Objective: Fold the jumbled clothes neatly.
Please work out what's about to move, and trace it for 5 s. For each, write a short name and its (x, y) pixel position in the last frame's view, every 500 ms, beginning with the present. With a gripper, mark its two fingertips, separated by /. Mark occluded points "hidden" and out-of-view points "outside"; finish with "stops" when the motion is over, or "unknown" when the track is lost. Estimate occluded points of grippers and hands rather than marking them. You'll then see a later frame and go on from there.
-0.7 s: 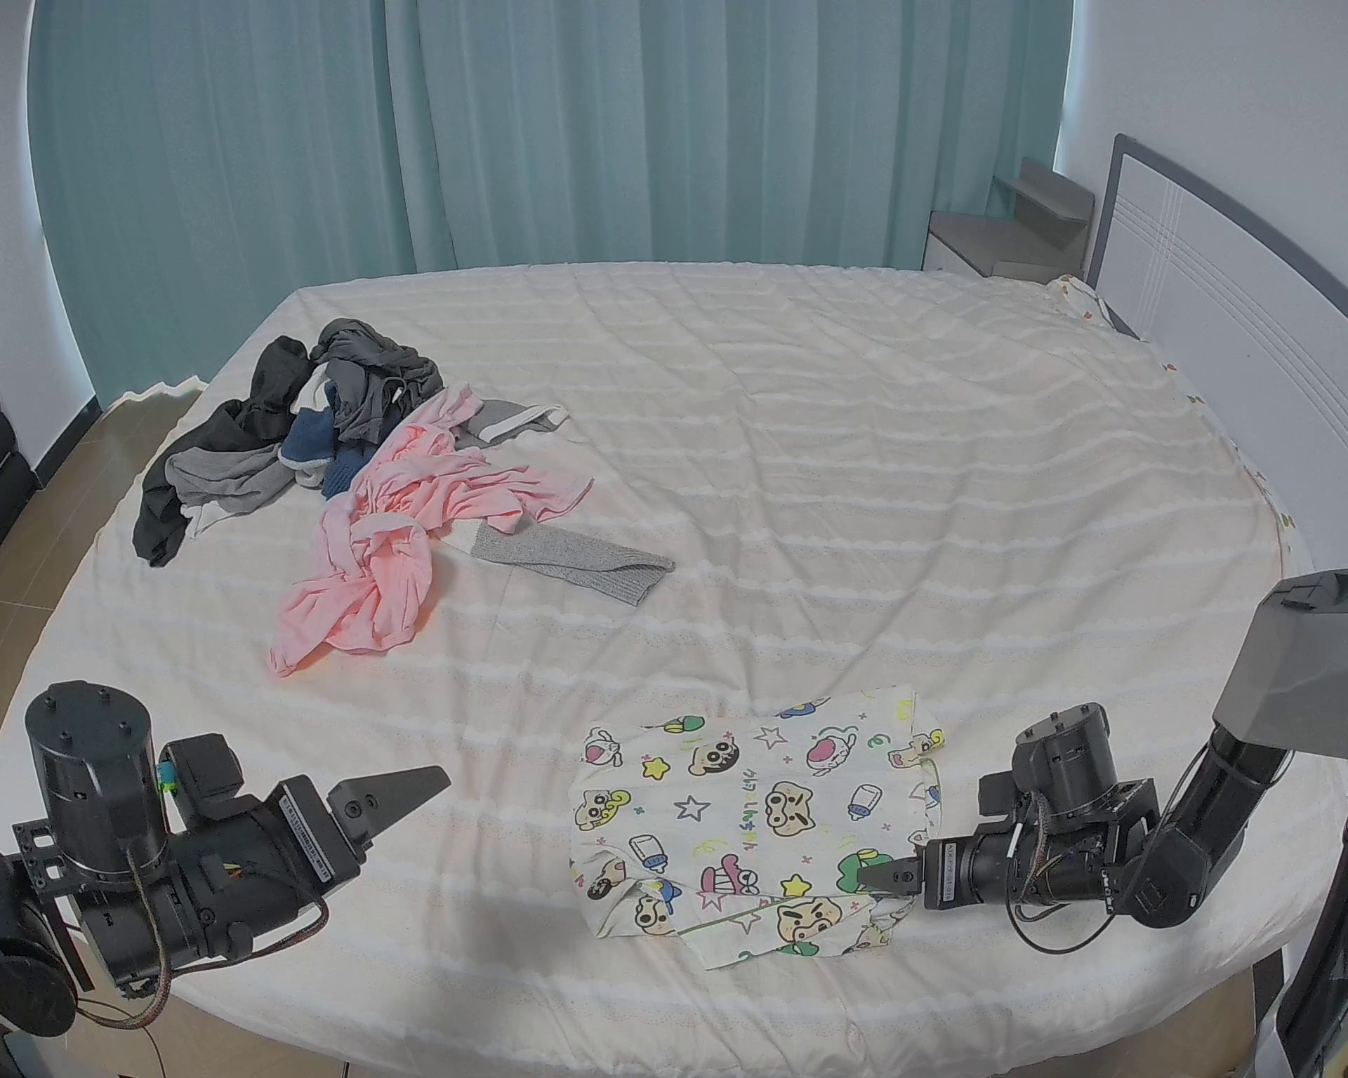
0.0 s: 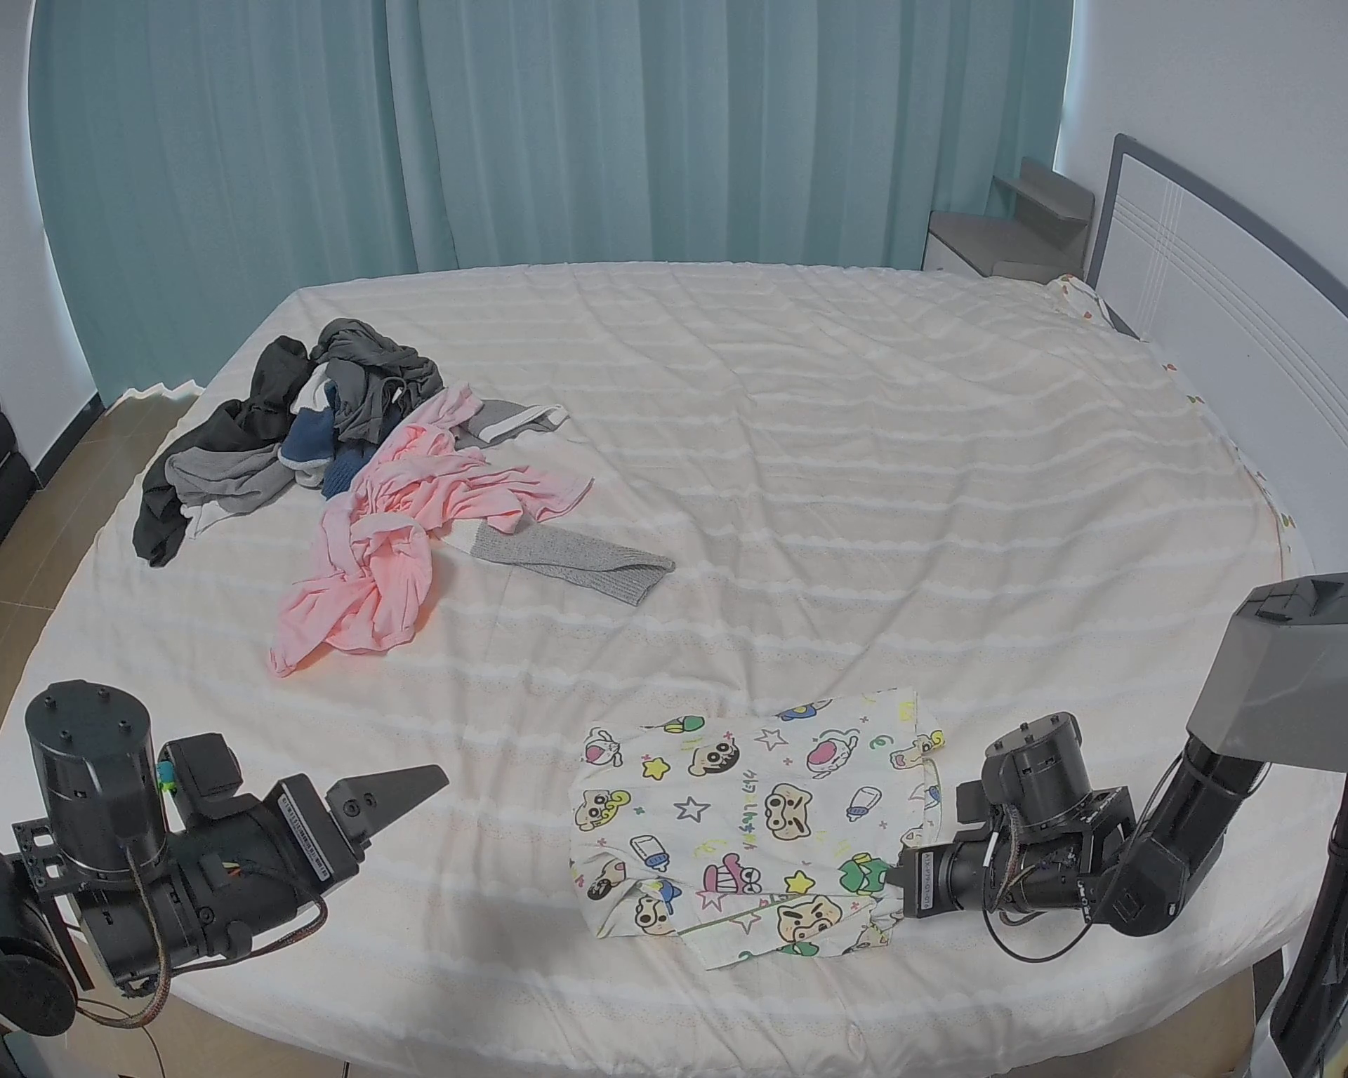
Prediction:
white cartoon-print garment: (756, 827) (768, 831) (779, 834) (781, 836) (781, 836) (781, 836) (781, 836) (781, 836) (776, 836) (686, 827) (541, 812)
robot's left gripper: (361, 838)/(432, 779) (359, 837)/(429, 777) (360, 838)/(430, 778) (364, 847)/(436, 788) (409, 842)/(488, 787) (513, 826)/(603, 809) (581, 817)/(660, 806) (616, 815)/(694, 806) (662, 815)/(667, 814) (613, 821)/(619, 820) (443, 787)/(447, 785)
robot's right gripper: (885, 862)/(892, 860) (929, 875)/(933, 875) (958, 883)/(963, 882) (930, 891)/(991, 875) (969, 817)/(1058, 808) (1114, 713)/(1179, 725) (1140, 725)/(1198, 733) stops

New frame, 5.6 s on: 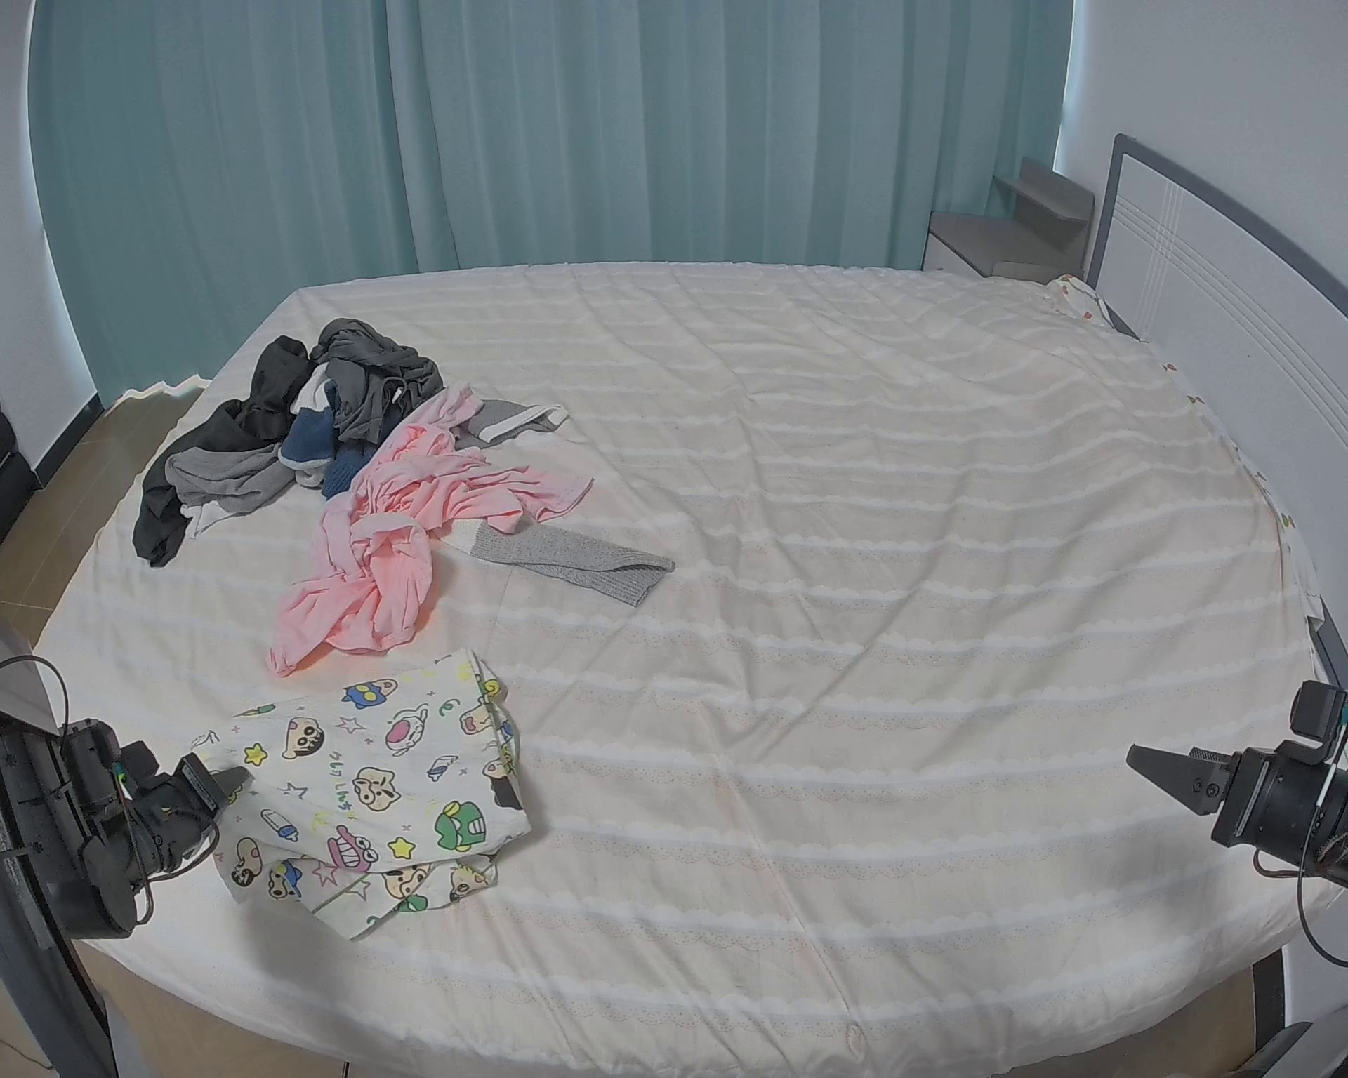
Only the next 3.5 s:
robot's left gripper: (239, 774)/(241, 771) (223, 774)/(225, 771) (215, 805)/(240, 763) (137, 823)/(172, 775) (104, 731)/(126, 690) (193, 747)/(159, 760) outside outside
robot's right gripper: (1137, 738)/(1194, 743) (1136, 744)/(1194, 749) (1137, 744)/(1194, 748) (1138, 742)/(1195, 746) (1145, 734)/(1202, 739) (1201, 808)/(1259, 794) (1243, 912)/(1300, 868) (1240, 946)/(1316, 878)

